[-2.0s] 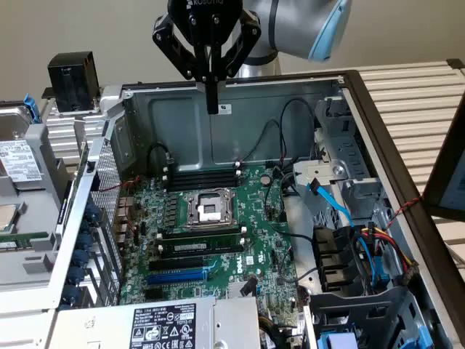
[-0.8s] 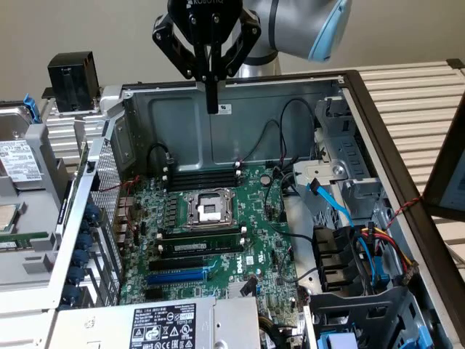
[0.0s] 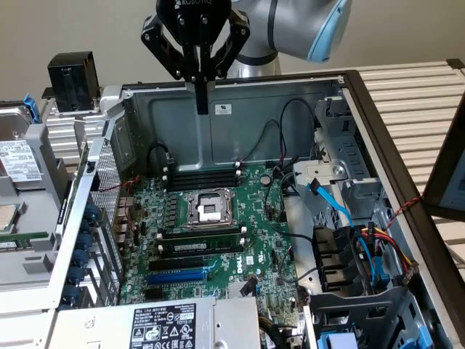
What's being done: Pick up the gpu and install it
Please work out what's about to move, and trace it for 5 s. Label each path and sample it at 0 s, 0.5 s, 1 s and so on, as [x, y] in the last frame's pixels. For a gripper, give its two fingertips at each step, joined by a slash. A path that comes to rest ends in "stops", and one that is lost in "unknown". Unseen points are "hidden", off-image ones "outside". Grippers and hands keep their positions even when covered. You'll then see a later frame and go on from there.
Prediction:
black two-finger gripper: [200, 114]/[206, 114] [185, 115]/[191, 115] [169, 117]/[175, 117] [152, 118]/[157, 118] [135, 120]/[141, 119] [117, 121]/[123, 120] [100, 122]/[106, 122] [84, 124]/[90, 123] [68, 126]/[74, 125] [58, 128]/[64, 126] [50, 129]/[56, 127]

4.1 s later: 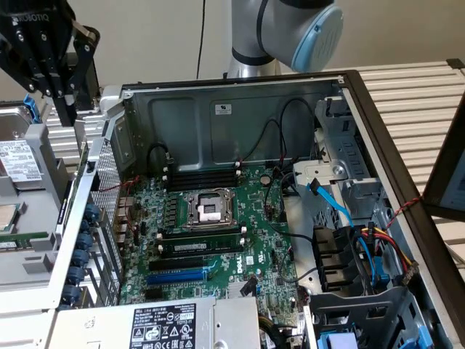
black two-finger gripper: [65, 127]/[71, 125] [57, 128]/[63, 126] [48, 130]/[54, 128] [39, 131]/[45, 129] [31, 132]/[38, 130] [28, 130]/[35, 126] [27, 131]/[34, 127] [26, 133]/[34, 128] [28, 139]/[36, 134] [30, 145]/[37, 140] [32, 151]/[39, 146]

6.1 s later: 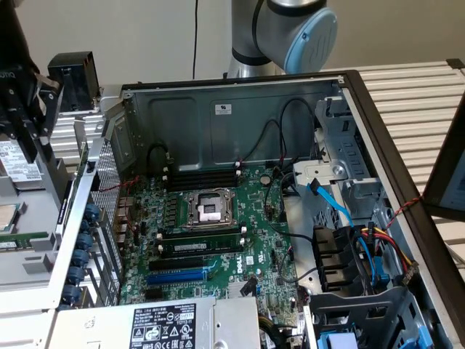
black two-finger gripper: [31, 163]/[49, 159] [33, 167]/[51, 162] [35, 170]/[54, 166] [36, 173]/[57, 170] [39, 177]/[60, 175] [42, 181]/[62, 179] [45, 183]/[65, 181] [49, 186]/[68, 183] [52, 188]/[71, 185] [54, 192]/[73, 188] [55, 196]/[74, 192]

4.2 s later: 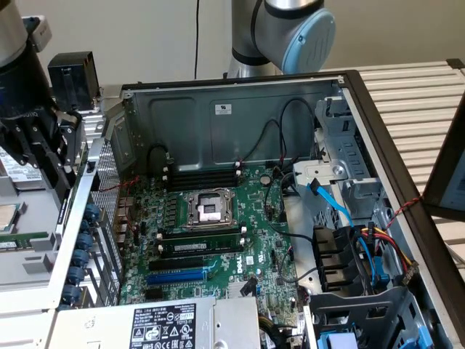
black two-finger gripper: [53, 189]/[72, 186] [54, 193]/[73, 190] [55, 198]/[74, 193] [56, 202]/[75, 196] [58, 204]/[75, 197] stops

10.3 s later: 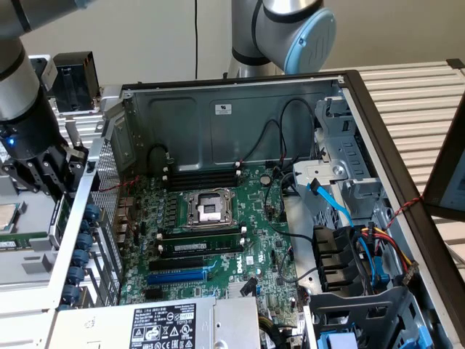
green graphics card: [70, 197] [67, 190] [63, 178] [58, 165] [52, 150] [50, 136] [48, 123] [47, 109] [45, 96] [46, 83] [49, 75]
black two-finger gripper: [62, 210]/[70, 208] [61, 203]/[69, 201] [58, 191]/[66, 189] [53, 178]/[62, 176] [48, 163]/[57, 161] [45, 148]/[55, 147] [44, 134]/[54, 132] [42, 120]/[52, 118] [41, 105]/[51, 103] [42, 93]/[52, 90] [46, 84]/[56, 82]

